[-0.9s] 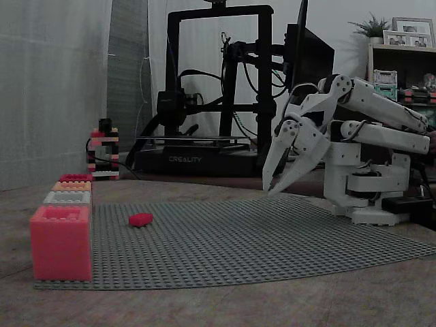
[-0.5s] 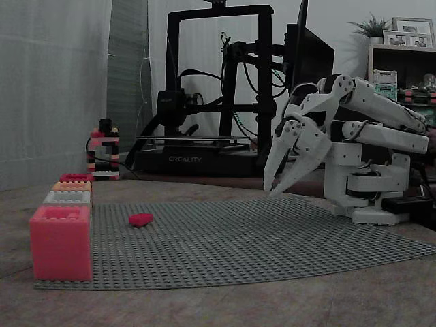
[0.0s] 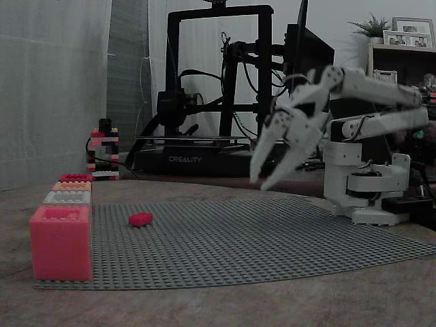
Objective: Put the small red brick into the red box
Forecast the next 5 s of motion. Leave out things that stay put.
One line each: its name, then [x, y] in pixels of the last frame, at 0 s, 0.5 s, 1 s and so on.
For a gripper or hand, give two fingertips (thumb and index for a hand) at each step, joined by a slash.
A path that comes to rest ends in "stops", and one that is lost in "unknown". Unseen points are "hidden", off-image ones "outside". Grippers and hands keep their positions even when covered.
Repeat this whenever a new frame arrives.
small red brick: [140, 219] [140, 219] [140, 219] [140, 219] [140, 219] [139, 219] [132, 209] [106, 151] [86, 136] [81, 156] [80, 163]
human hand: outside [414, 108]/[411, 114] [406, 108]/[403, 113] [401, 108]/[398, 113] [399, 109]/[396, 114] [398, 110]/[395, 115] [399, 106]/[393, 112] [397, 104]/[391, 111] [394, 107]/[388, 114] stops
gripper: [258, 187]/[254, 184] [206, 169]/[185, 160] [172, 192]/[154, 187] [154, 205]/[136, 199] [149, 216]/[131, 211] [149, 226]/[132, 221] [147, 225]/[140, 223] [103, 152]/[97, 148] [88, 143]/[84, 137] [85, 171]/[81, 166] [79, 170]/[74, 165]

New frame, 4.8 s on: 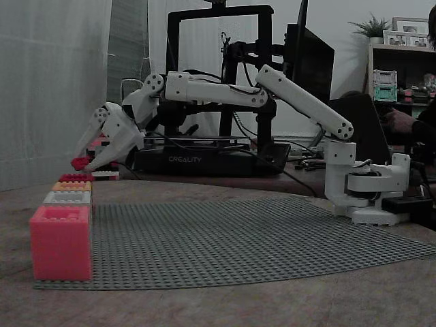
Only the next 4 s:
gripper: [81, 171]/[77, 166] [77, 172]/[72, 166] [77, 173]/[69, 163] [101, 138]/[101, 138] [221, 172]/[221, 172] [264, 195]/[264, 195] [270, 196]/[270, 196] [269, 193]/[269, 193] [268, 192]/[268, 192]

